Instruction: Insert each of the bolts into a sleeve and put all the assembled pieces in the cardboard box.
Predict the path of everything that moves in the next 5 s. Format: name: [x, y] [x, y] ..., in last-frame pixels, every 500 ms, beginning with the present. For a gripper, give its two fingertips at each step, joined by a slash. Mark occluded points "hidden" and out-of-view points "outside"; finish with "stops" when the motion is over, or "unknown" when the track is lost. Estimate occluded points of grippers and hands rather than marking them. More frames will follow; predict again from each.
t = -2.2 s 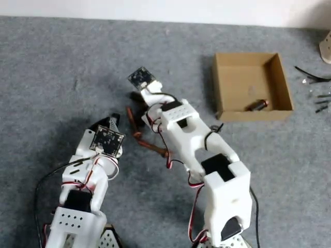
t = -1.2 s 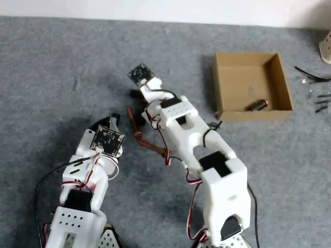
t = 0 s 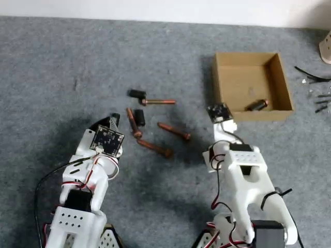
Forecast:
left gripper: [110, 118]/[113, 118] [110, 118]/[113, 118] [110, 118]/[113, 118] [110, 118]/[113, 118] [109, 121]/[112, 121] [117, 122]/[121, 122] [129, 100]/[140, 97] [131, 103]/[141, 98] [133, 107]/[143, 99] [135, 109]/[145, 99] [141, 109]/[149, 99]
right gripper: [215, 156]/[224, 153] [216, 154]/[225, 151] [215, 149]/[225, 147] [218, 148]/[227, 146] [214, 156]/[223, 154] [215, 137]/[225, 136] [215, 134]/[226, 132] stops

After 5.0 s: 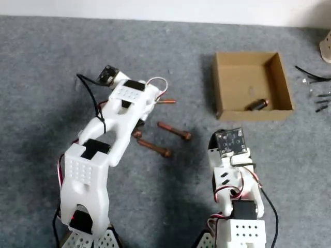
black sleeve: [220, 135] [220, 135] [220, 135] [220, 135] [220, 135] [220, 135] [220, 135] [220, 135] [220, 135] [220, 135] [210, 134]
copper bolt: [158, 102] [158, 102] [157, 107] [154, 112] [152, 112] [146, 110] [138, 112] [132, 116] [126, 120] [121, 126] [121, 128]
left gripper: [141, 109]/[149, 99] [141, 109]/[149, 99] [141, 109]/[147, 101] [140, 108]/[146, 102] [138, 105]/[144, 100] [135, 101]/[142, 97] [129, 101]/[137, 98] [123, 107]/[132, 103] [117, 114]/[127, 109] [113, 121]/[124, 116] [113, 123]/[124, 119]
right gripper: [215, 134]/[226, 132] [215, 134]/[226, 132] [215, 134]/[226, 132] [215, 134]/[226, 132] [215, 134]/[226, 132] [215, 134]/[226, 132] [215, 134]/[226, 132] [215, 134]/[226, 132] [215, 134]/[226, 132] [215, 134]/[226, 132] [205, 132]/[215, 129]

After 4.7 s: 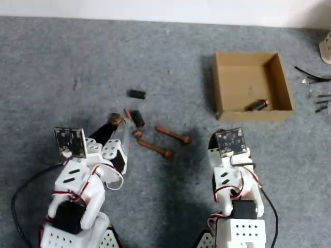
black sleeve: [220, 135] [204, 133] [187, 131] [184, 131] [183, 132] [183, 133] [183, 133] [183, 133] [183, 134] [183, 134] [180, 136]
copper bolt: [120, 128] [122, 128] [124, 128] [126, 127] [120, 127] [120, 123] [121, 121] [121, 121] [121, 121] [121, 121] [135, 121]
left gripper: [112, 124]/[123, 119] [113, 123]/[125, 119] [115, 122]/[126, 118] [115, 121]/[127, 116] [108, 120]/[118, 114] [107, 116]/[117, 110] [107, 115]/[117, 109] [107, 115]/[117, 109] [107, 115]/[117, 109] [107, 115]/[117, 109] [122, 113]/[133, 109]
right gripper: [215, 134]/[226, 132] [198, 131]/[208, 128] [180, 128]/[191, 124] [177, 127]/[188, 123] [176, 129]/[187, 125] [175, 129]/[186, 125] [175, 129]/[186, 125] [175, 130]/[186, 126] [175, 131]/[186, 126] [175, 131]/[186, 126] [172, 133]/[183, 128]

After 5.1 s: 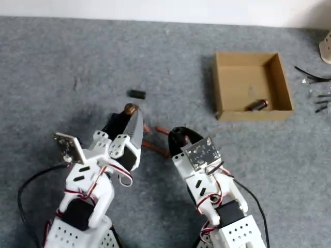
copper bolt: [139, 120] [144, 119] [149, 119] [152, 120] [152, 121] [153, 122] [150, 121] [147, 118] [150, 116] [157, 115] [164, 120]
left gripper: [127, 113]/[138, 109] [131, 111]/[143, 107] [136, 111]/[149, 109] [139, 111]/[152, 110] [140, 113]/[153, 111] [142, 115]/[154, 113] [138, 113]/[150, 111] [134, 111]/[147, 108] [137, 108]/[149, 105] [144, 106]/[155, 102] [151, 110]/[161, 106]

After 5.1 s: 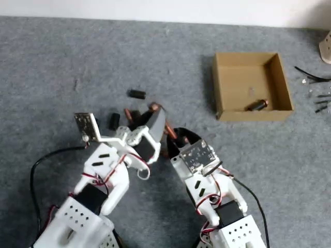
black sleeve: [178, 138] [178, 138] [178, 138] [178, 139] [173, 142] [172, 144] [170, 146] [171, 145] [175, 143] [180, 140] [188, 136]
copper bolt: [164, 121] [169, 122] [164, 117] [160, 120] [159, 121] [161, 127] [163, 135] [169, 143] [176, 144] [182, 143] [190, 140]
left gripper: [152, 111]/[161, 107] [156, 113]/[166, 109] [151, 108]/[161, 103] [147, 111]/[157, 106] [146, 112]/[156, 108] [149, 118]/[159, 114] [152, 126]/[162, 122] [155, 134]/[169, 131] [153, 132]/[178, 128] [134, 123]/[163, 119] [125, 120]/[138, 119]
right gripper: [170, 135]/[181, 130] [170, 135]/[181, 130] [170, 135]/[181, 130] [169, 136]/[181, 130] [165, 139]/[176, 133] [163, 141]/[174, 134] [162, 143]/[173, 136] [164, 143]/[175, 137] [167, 141]/[179, 135] [172, 137]/[183, 132] [181, 134]/[192, 128]

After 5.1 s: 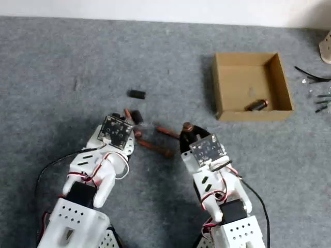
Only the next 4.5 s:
black sleeve: [190, 136] [213, 132] [224, 102] [243, 102] [239, 100] [235, 98] hidden [229, 90] stops
copper bolt: [191, 139] [214, 136] [225, 105] [242, 103] [238, 101] [234, 99] hidden [228, 92] stops
left gripper: [124, 119]/[132, 119] [121, 124]/[126, 125] [121, 124]/[125, 125] [121, 127]/[126, 128] [122, 127]/[126, 128] [122, 128]/[127, 129] [123, 128]/[127, 129] [98, 131]/[112, 119] [98, 131]/[112, 119] [92, 121]/[100, 117]
right gripper: [183, 133]/[194, 128] [206, 130]/[217, 126] [218, 102]/[229, 101] [239, 95]/[248, 101] [238, 92]/[249, 100] [237, 89]/[250, 100] [190, 103]/[209, 100] [155, 135]/[170, 127] [157, 136]/[172, 128] [139, 126]/[154, 117]

